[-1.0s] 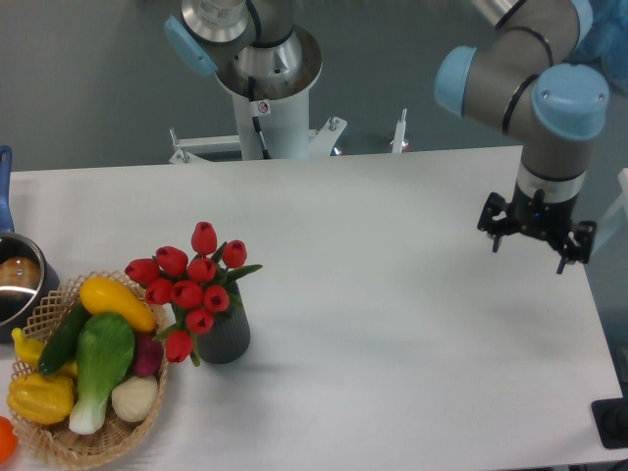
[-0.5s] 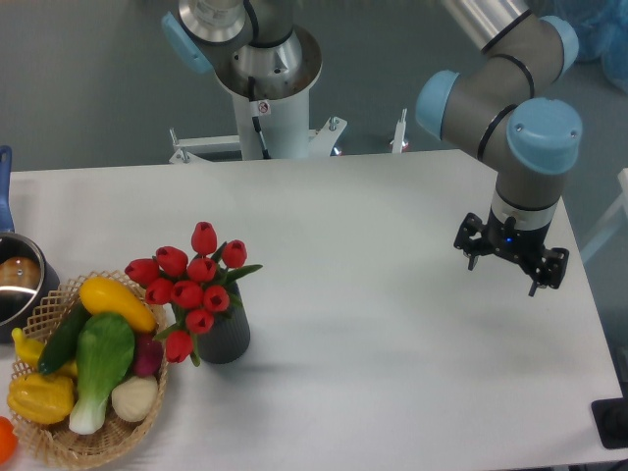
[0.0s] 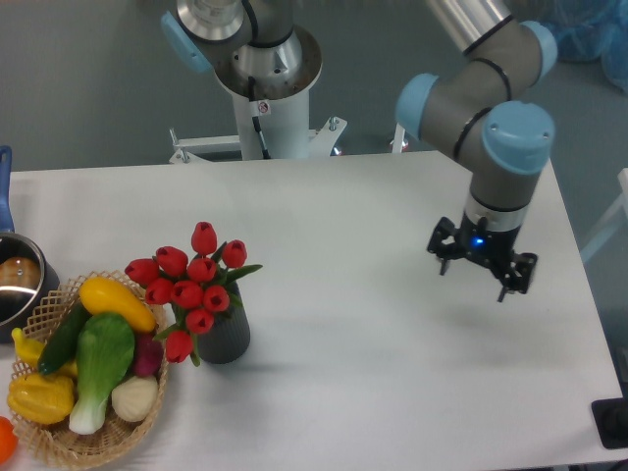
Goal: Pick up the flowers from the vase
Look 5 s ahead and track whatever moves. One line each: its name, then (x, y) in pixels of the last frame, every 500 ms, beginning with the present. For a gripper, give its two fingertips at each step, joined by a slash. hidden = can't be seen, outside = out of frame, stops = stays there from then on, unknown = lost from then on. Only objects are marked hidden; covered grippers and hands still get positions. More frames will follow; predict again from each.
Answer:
red tulip bouquet: (193, 292) (193, 292) (193, 292) (193, 292) (193, 292) (193, 292) (185, 290) (184, 283) (186, 276) (196, 264) (228, 236)
gripper: (497, 295)/(445, 272) (427, 304)/(379, 277) (378, 306)/(329, 277) (346, 314)/(297, 280) (302, 313)/(258, 271) (256, 294)/(217, 248) (218, 294)/(185, 247) (203, 276)/(203, 276) (194, 262)/(194, 262) (200, 244)/(200, 244) (229, 219)/(229, 219)

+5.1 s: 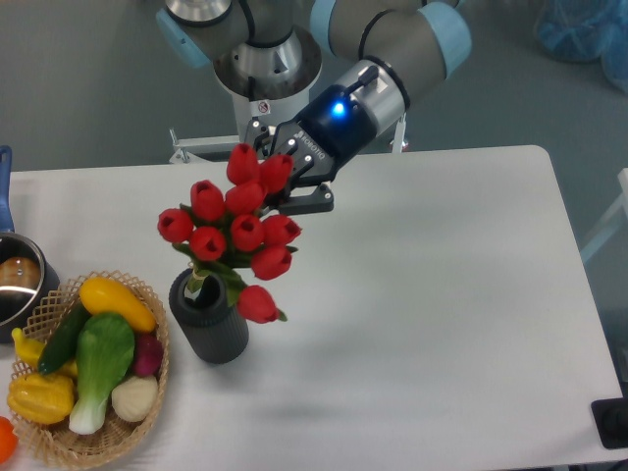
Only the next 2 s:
red tulip bouquet: (232, 233) (276, 209) (405, 212) (465, 247) (500, 268)
gripper: (231, 216)/(231, 216) (257, 197)/(257, 197) (389, 203)/(389, 203) (445, 228)/(445, 228) (486, 245)/(486, 245)

